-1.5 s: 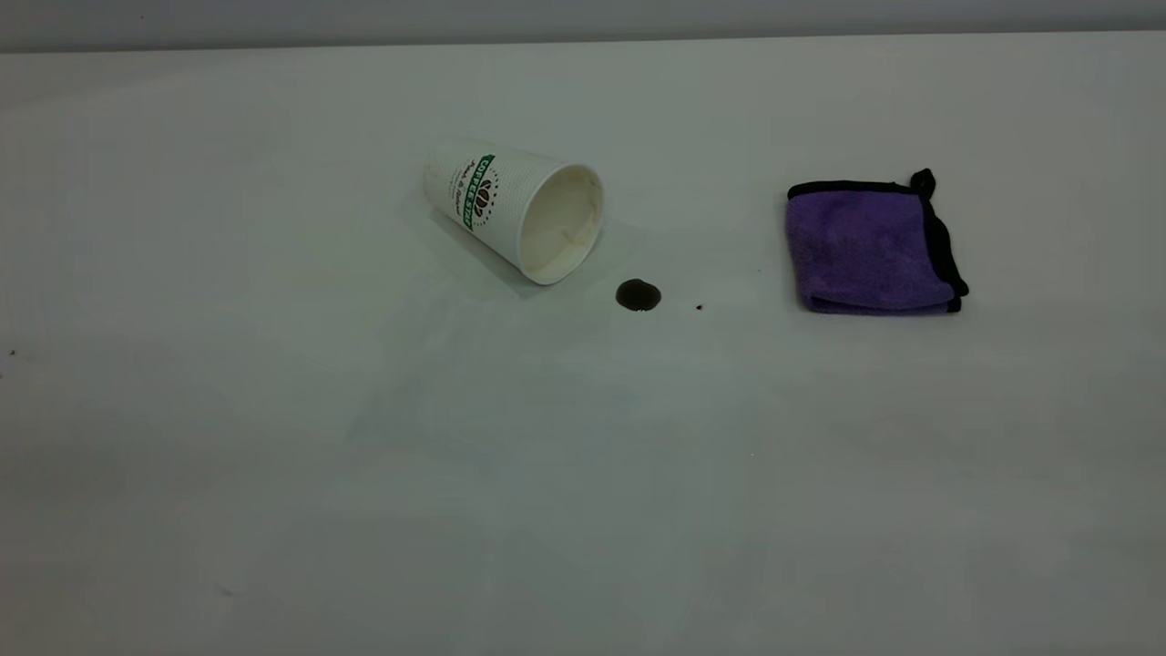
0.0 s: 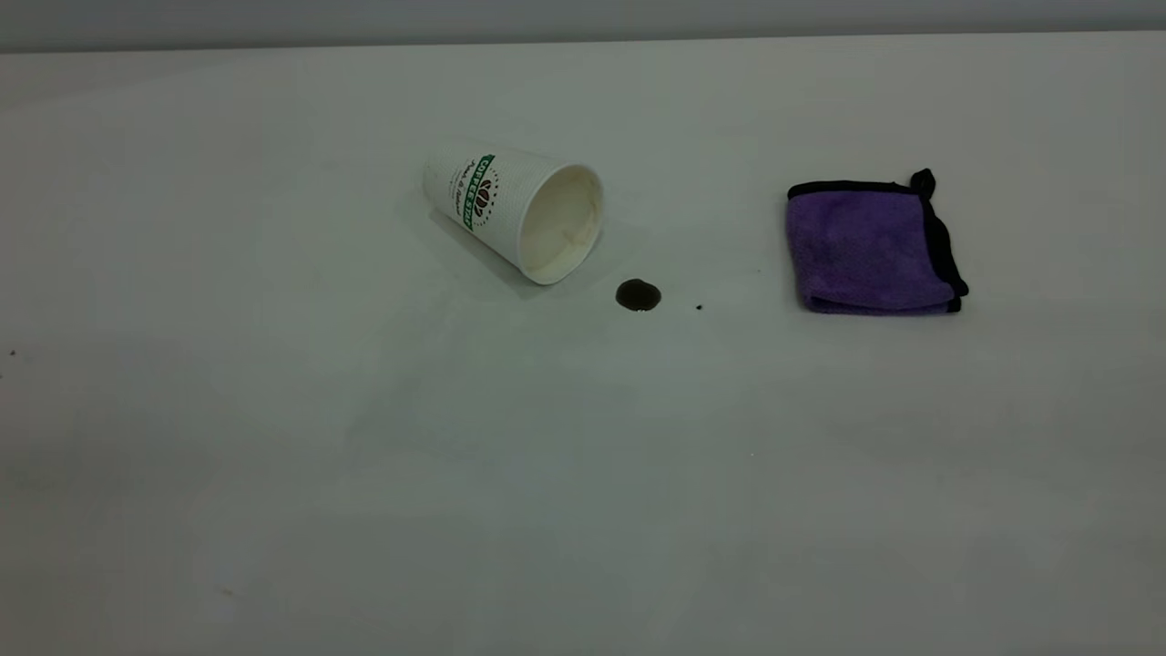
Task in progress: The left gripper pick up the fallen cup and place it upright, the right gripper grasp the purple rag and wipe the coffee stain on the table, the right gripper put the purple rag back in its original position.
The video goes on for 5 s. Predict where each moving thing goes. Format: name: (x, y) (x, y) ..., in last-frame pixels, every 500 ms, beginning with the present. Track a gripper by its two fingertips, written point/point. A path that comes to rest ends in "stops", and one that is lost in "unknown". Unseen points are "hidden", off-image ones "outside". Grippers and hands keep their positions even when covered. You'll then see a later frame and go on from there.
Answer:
white paper cup: (516, 211) (516, 211) (516, 211) (516, 211) (516, 211) (516, 211) (514, 210) (510, 206) (500, 190) (460, 116) (474, 165)
robot's left gripper: outside outside outside (94, 71)/(177, 78) (441, 127)/(512, 158) (500, 97)/(560, 148) (514, 128)/(569, 178) (512, 146)/(564, 195) (498, 134)/(519, 155) (423, 44)/(423, 44) (440, 123)/(440, 123)

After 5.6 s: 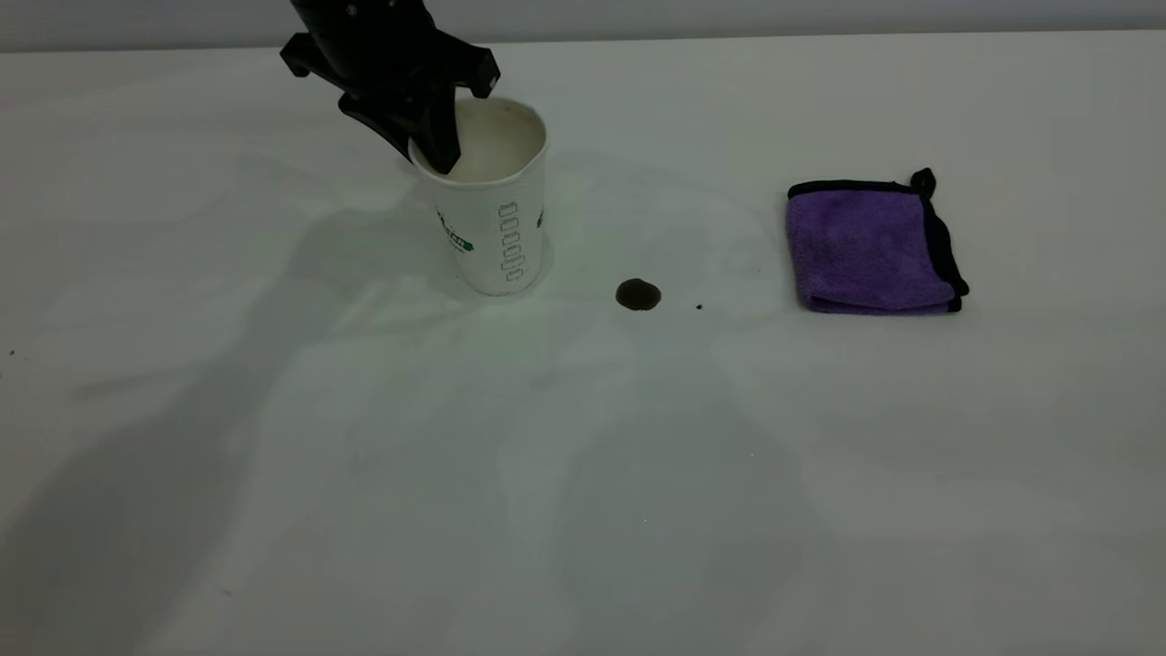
robot's left gripper: (435, 153)/(450, 156) outside outside outside outside outside outside outside outside stops
robot's right gripper: outside outside outside outside outside outside outside outside outside outside (960, 138)/(1037, 118)

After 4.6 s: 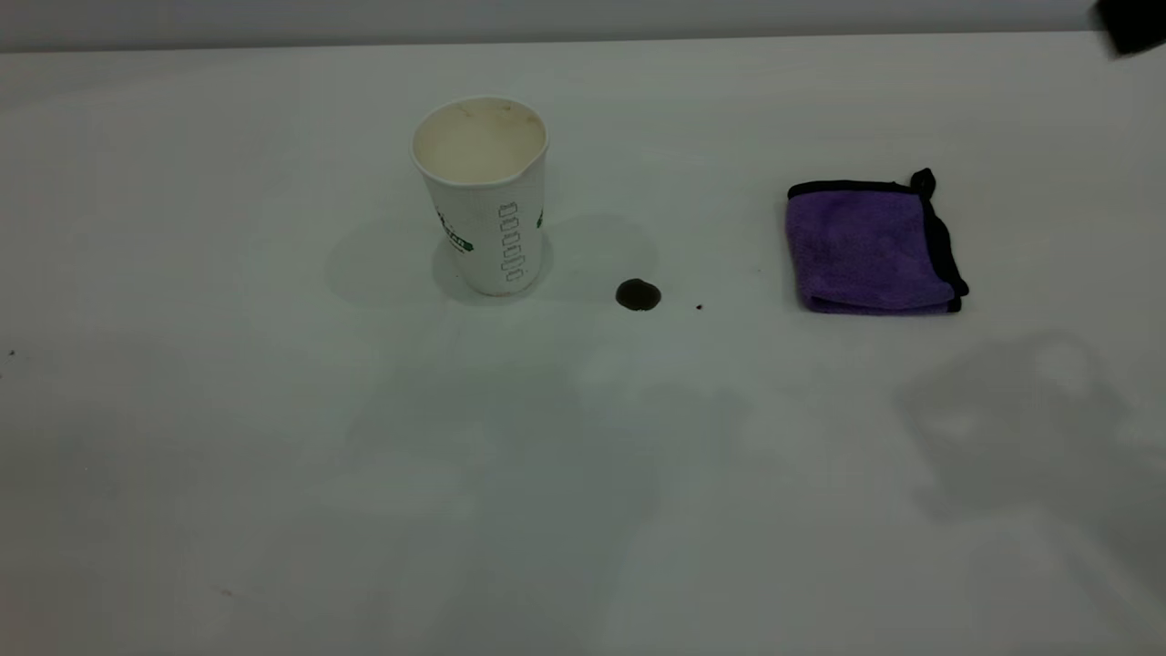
purple rag: (874, 246) (874, 246) (874, 246) (874, 246) (781, 253) (675, 262) (646, 309) (657, 349) (752, 316) (887, 268) (935, 257)
robot's right gripper: (1097, 46)/outside (931, 160)/(1005, 143) (876, 213)/(945, 208) (847, 228)/(912, 218) (833, 246)/(840, 244) (686, 246)/(691, 244) (655, 292)/(660, 291) (666, 347)/(671, 346) (780, 305)/(786, 305) (925, 271)/(932, 272) (942, 237)/(973, 238)

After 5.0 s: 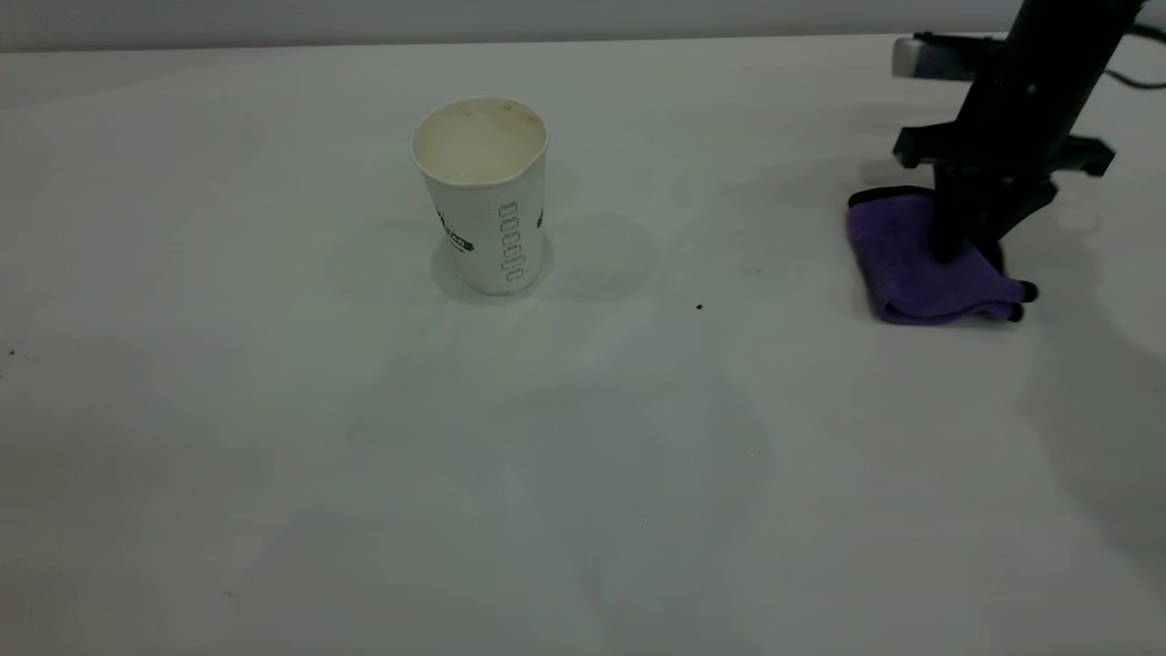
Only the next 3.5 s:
robot's right gripper: (941, 243)/(968, 244) (948, 139)/(1016, 142) outside outside outside outside outside outside

